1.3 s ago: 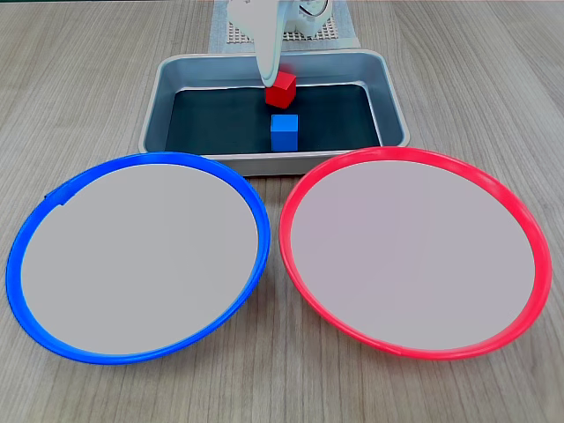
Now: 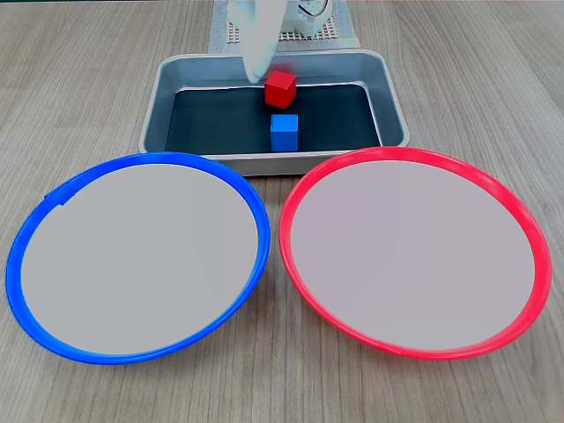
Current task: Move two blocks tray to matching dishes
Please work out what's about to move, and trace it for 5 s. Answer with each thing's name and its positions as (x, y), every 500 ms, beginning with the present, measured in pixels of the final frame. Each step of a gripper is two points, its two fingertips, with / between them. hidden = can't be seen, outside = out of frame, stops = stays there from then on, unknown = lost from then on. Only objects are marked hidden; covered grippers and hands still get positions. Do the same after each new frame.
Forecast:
red cube: (280, 89) (280, 89) (280, 89) (343, 129) (389, 185) (409, 265) (417, 297) stops
blue cube: (285, 132) (285, 132) (285, 132) (285, 132) (285, 132) (285, 132) (279, 118) (269, 95) (247, 113) (206, 194) (174, 258)
white robot gripper: (253, 81)/(258, 78) (264, 43)/(302, 54) (261, 81)/(303, 90) (324, 133)/(368, 143) (333, 147)/(381, 157) (261, 104)/(317, 112) (234, 89)/(290, 95) (239, 91)/(287, 97) (235, 86)/(273, 90) (220, 69)/(240, 69) (228, 64)/(234, 62)

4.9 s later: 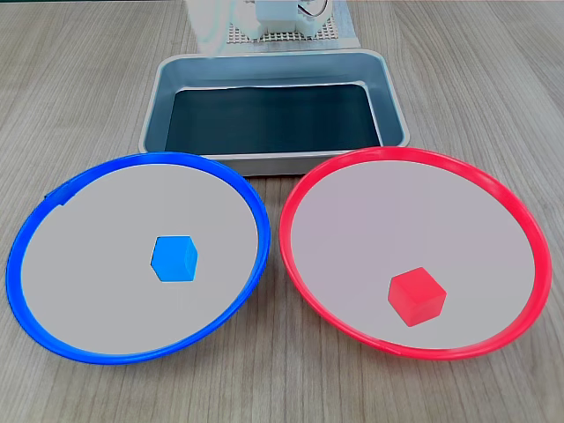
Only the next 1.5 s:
white robot gripper: (208, 56)/(214, 52) (268, 83)/(271, 83) stops

